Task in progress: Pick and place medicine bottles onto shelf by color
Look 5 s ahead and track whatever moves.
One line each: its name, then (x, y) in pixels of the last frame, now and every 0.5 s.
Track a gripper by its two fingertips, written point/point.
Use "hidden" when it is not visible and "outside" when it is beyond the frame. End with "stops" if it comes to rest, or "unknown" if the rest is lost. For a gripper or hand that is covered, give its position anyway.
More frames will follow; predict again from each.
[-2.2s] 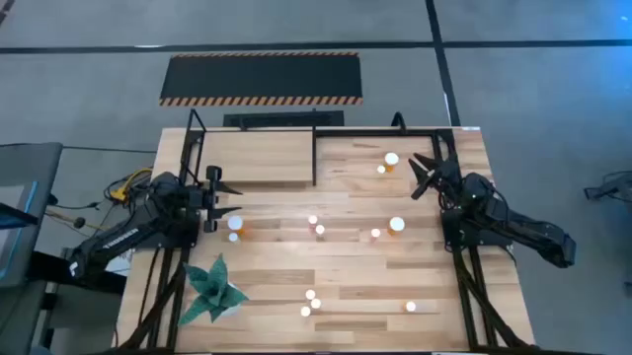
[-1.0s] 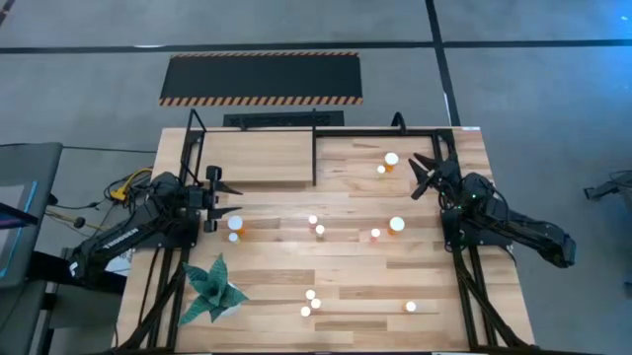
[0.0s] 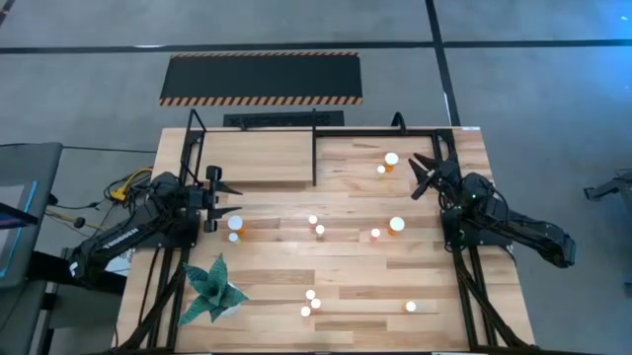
robot's left gripper: (244, 196)/(243, 207) (244, 196)/(243, 207) (244, 196)/(243, 208) (244, 196)/(243, 207) (244, 194)/(243, 206) (244, 194)/(243, 206) (243, 193)/(242, 205) (234, 188)/(234, 201) (233, 177)/(235, 189) (230, 163)/(233, 174) (231, 157)/(235, 166)

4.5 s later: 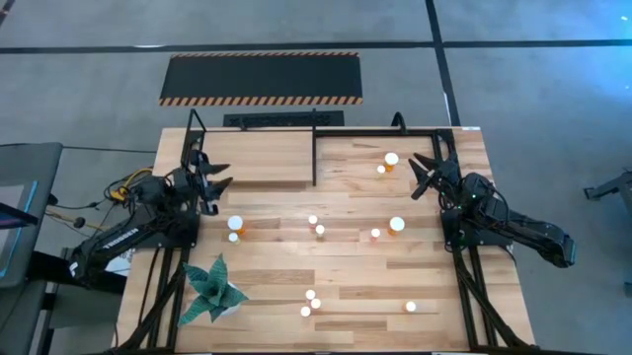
robot's left gripper: (230, 163)/(233, 174) (231, 157)/(235, 166) (229, 153)/(233, 161) (251, 153)/(255, 161) (261, 179)/(266, 186) (248, 199)/(253, 206) (241, 204)/(248, 210) (236, 206)/(246, 214) (234, 213)/(245, 221) (235, 211)/(246, 221) (236, 207)/(247, 218)

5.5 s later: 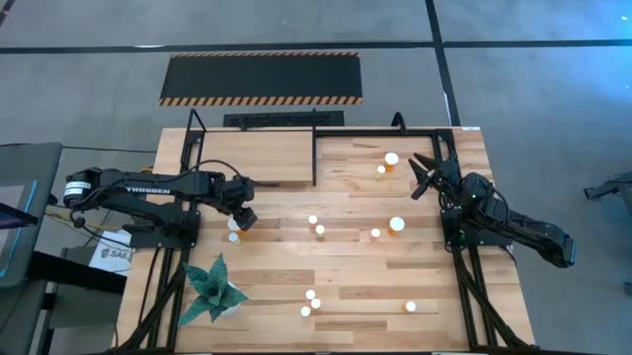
large orange pill bottle with white cap: (237, 226) (237, 226) (237, 226) (237, 226) (236, 223) (234, 219) hidden hidden hidden (228, 142) (227, 141)
robot's left gripper: (240, 205)/(251, 216) (233, 216)/(245, 225) (232, 218)/(245, 227) (233, 220)/(243, 226) (234, 221)/(242, 227) (239, 212)/(246, 218) (235, 183)/(242, 190) (233, 157)/(241, 163) (224, 141)/(232, 146) (222, 137)/(231, 141) (219, 136)/(229, 139)

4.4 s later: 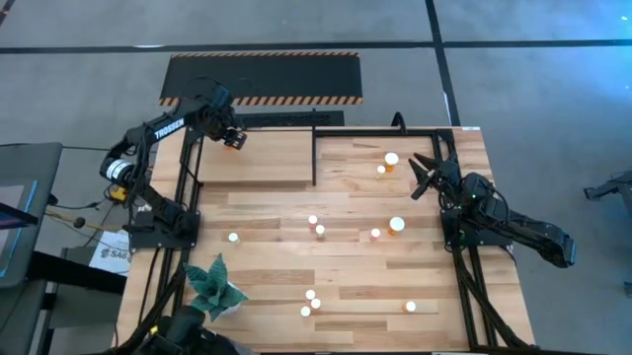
robot's left gripper: (222, 138)/(231, 142) (219, 136)/(229, 139) (220, 134)/(231, 135) (218, 136)/(229, 137) (217, 134)/(229, 135) (217, 131)/(232, 133) (218, 123)/(233, 126) (239, 117)/(253, 123) (268, 139)/(279, 150) (256, 191)/(261, 205) (230, 215)/(240, 227)

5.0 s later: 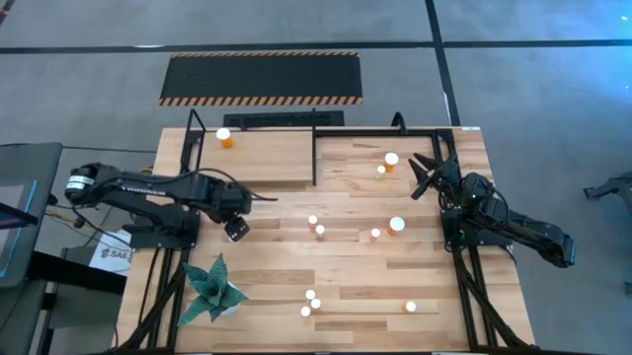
robot's left gripper: (230, 215)/(240, 227) (230, 222)/(243, 231) (230, 230)/(243, 238) (230, 231)/(243, 238) (230, 233)/(242, 241) (232, 237)/(239, 242) (237, 237)/(241, 241) (247, 217)/(251, 221) (246, 177)/(250, 181) (245, 156)/(249, 159) (245, 141)/(250, 143)

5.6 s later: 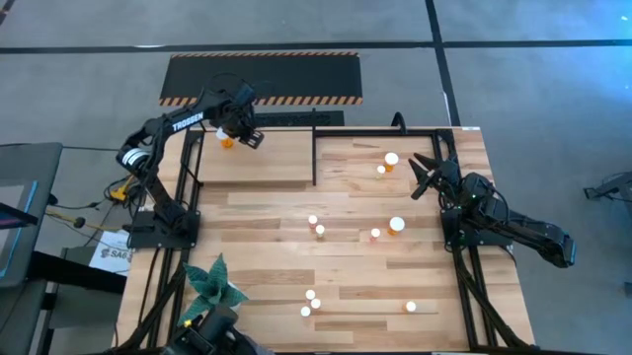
robot's left gripper: (241, 137)/(246, 140) (240, 135)/(245, 139) (239, 136)/(244, 139) (239, 139)/(245, 141) (243, 142)/(248, 145) (241, 140)/(247, 142) (243, 140)/(249, 142) (241, 139)/(250, 142) (240, 135)/(250, 139) (241, 124)/(251, 129) (266, 139)/(275, 148)

